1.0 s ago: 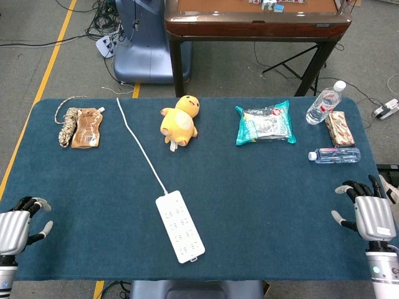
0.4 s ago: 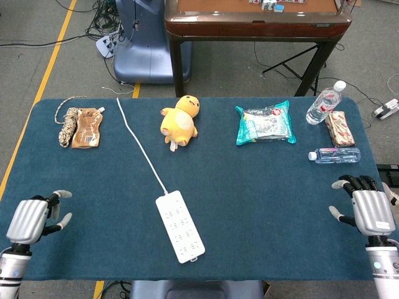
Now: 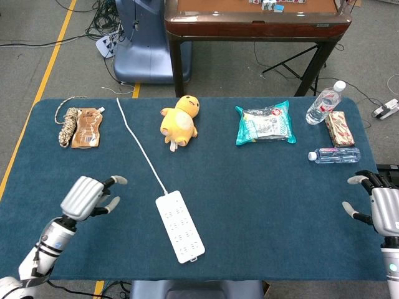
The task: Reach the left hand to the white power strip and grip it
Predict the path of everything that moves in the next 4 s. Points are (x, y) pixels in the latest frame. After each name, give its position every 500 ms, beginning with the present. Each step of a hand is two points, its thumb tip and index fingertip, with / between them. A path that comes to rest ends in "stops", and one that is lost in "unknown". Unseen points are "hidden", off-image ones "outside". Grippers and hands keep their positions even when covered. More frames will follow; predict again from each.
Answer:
left hand: (118, 198)/(127, 183) (160, 207)/(171, 194) (167, 209)/(178, 199) (171, 213)/(181, 202) (167, 216)/(178, 206) (159, 213)/(170, 203) (160, 215)/(170, 204) (132, 200)/(143, 186) (98, 196)/(105, 181)
right hand: (343, 203)/(348, 181) (347, 208)/(351, 188) (342, 209)/(345, 188) (341, 210)/(344, 190) (339, 212)/(342, 191) (337, 212)/(339, 191) (335, 212)/(338, 191) (334, 212)/(337, 192) (332, 212)/(334, 192)

